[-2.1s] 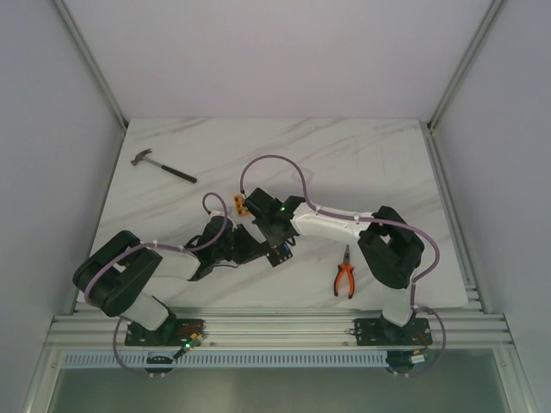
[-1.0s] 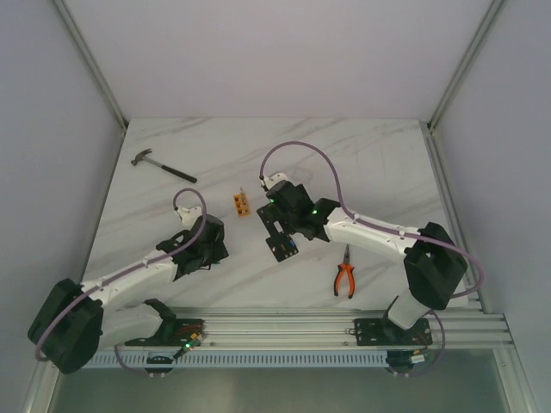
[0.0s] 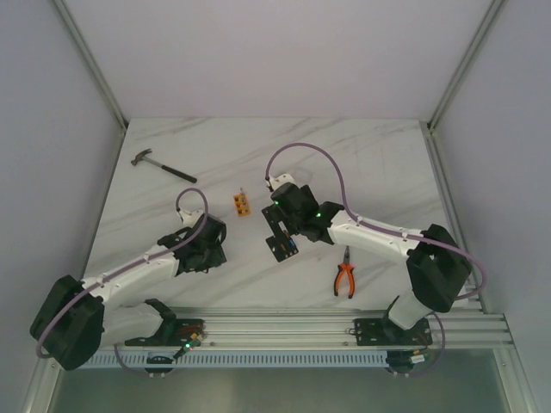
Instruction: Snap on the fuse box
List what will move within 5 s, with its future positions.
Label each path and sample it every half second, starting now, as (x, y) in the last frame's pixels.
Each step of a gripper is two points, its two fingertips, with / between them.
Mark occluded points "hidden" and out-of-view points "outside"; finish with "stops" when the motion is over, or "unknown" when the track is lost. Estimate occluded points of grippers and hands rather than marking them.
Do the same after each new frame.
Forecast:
left gripper: (216, 265)/(224, 261) (217, 266)/(226, 262) (240, 257)/(246, 254) (258, 250)/(261, 246) (252, 248)/(251, 242) (246, 246)/(241, 238) (239, 245)/(231, 233) (233, 243)/(221, 229) (227, 241)/(211, 225) (221, 239)/(202, 221) (215, 237)/(192, 216)
right gripper: (278, 237)/(290, 234) (281, 234)/(295, 233) (283, 235)/(298, 234) (284, 236)/(299, 235) (280, 238)/(294, 237) (276, 241)/(289, 240) (273, 243)/(284, 242) (269, 245)/(279, 245) (265, 248)/(274, 247) (261, 250)/(269, 250) (257, 252)/(264, 252)

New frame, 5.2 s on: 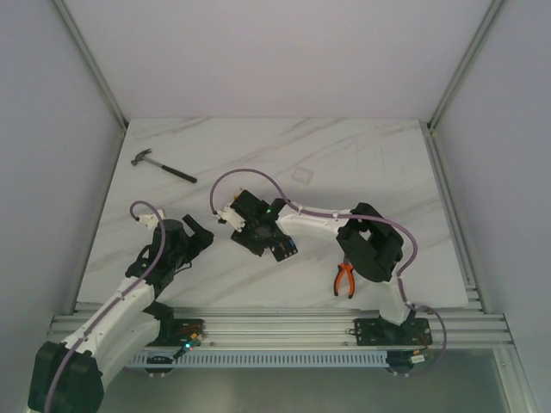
left gripper: (213, 237)/(189, 215) (213, 236)/(189, 214) (218, 234)/(192, 213) (235, 230)/(204, 214) (249, 227)/(220, 215) (255, 223)/(239, 216) (255, 220)/(250, 217) (255, 219)/(252, 217) (261, 224)/(258, 221) (268, 230)/(267, 227) (276, 237)/(275, 234)
right gripper: (256, 253)/(263, 253) (256, 251)/(262, 251) (257, 250)/(262, 250) (256, 228)/(261, 233) (254, 215)/(259, 223) (252, 211)/(257, 220) (252, 212)/(257, 220) (253, 214)/(257, 220) (259, 219)/(262, 223) (267, 225)/(270, 230) (276, 232)/(278, 236)

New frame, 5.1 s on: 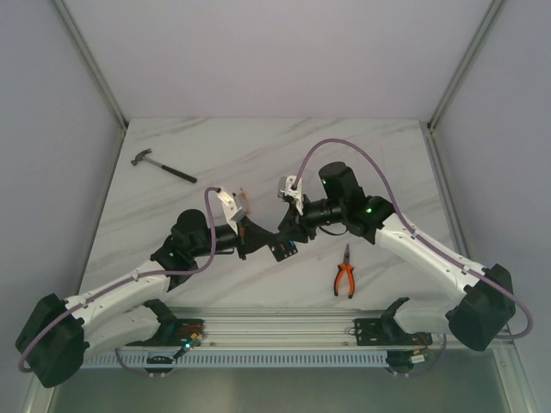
left gripper: (277, 238)/(276, 235) (272, 236)/(270, 233) (267, 235)/(265, 232) (270, 239)/(266, 235) (273, 243)/(268, 237) stops
right gripper: (277, 233)/(280, 237) (277, 228)/(280, 232) (276, 226)/(280, 228) (277, 232)/(281, 234) (278, 239)/(283, 239) (278, 243)/(283, 243) stops

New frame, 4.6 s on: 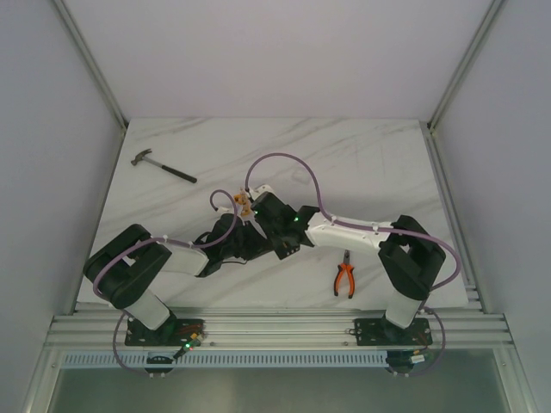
right gripper: (277, 242)/(282, 241) (276, 243)/(282, 243) (278, 241)/(283, 241) (282, 238)/(287, 237) (283, 237)/(288, 236) (284, 237)/(289, 236) (283, 235)/(289, 234) (282, 234)/(288, 233) (282, 232)/(287, 231) (284, 233)/(289, 231) (282, 238)/(287, 236)

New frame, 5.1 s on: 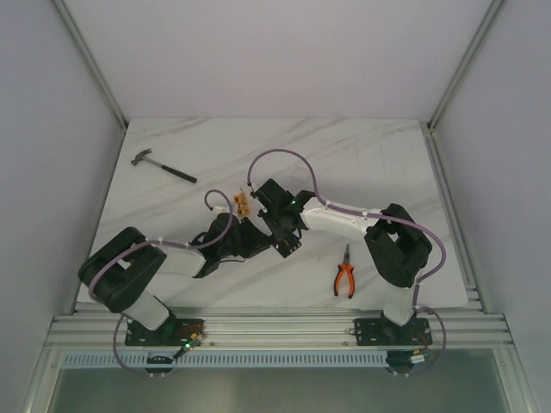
clear plastic cover: (302, 175) (302, 175) hidden hidden hidden (302, 176) (302, 183) (300, 195) (290, 220) (288, 229) (287, 236)
left gripper: (274, 243)/(269, 237) (260, 234)/(231, 212) (252, 231)/(225, 209) (244, 227)/(219, 205) (235, 225)/(214, 203) (227, 226)/(209, 202) (226, 226)/(209, 201) (229, 225)/(210, 200) (235, 224)/(212, 200) (238, 224)/(215, 201) (241, 225)/(217, 201)
right gripper: (282, 238)/(287, 237) (282, 237)/(287, 236) (282, 222)/(291, 219) (283, 204)/(295, 201) (284, 191)/(299, 185) (287, 182)/(303, 175) (293, 189)/(309, 182) (294, 201)/(308, 193) (283, 225)/(298, 218) (281, 234)/(297, 227) (281, 240)/(296, 233)

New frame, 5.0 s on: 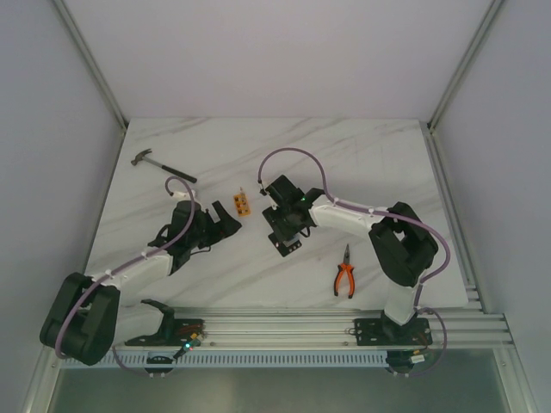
left gripper: (241, 225)/(217, 201) (250, 222)/(227, 197) (273, 223)/(254, 194) (281, 234)/(264, 203) (279, 236)/(268, 207) (278, 234)/(268, 207) (282, 226)/(268, 196) (282, 231)/(271, 200) (274, 223)/(261, 194) (264, 215)/(250, 187) (187, 214)/(185, 184)
right gripper: (281, 240)/(296, 233) (281, 242)/(296, 234) (288, 238)/(298, 233) (288, 240)/(297, 237) (288, 246)/(297, 245) (289, 242)/(298, 240) (289, 227)/(297, 228) (288, 231)/(296, 231) (305, 222)/(317, 223) (323, 213)/(339, 214) (364, 219)/(381, 226)

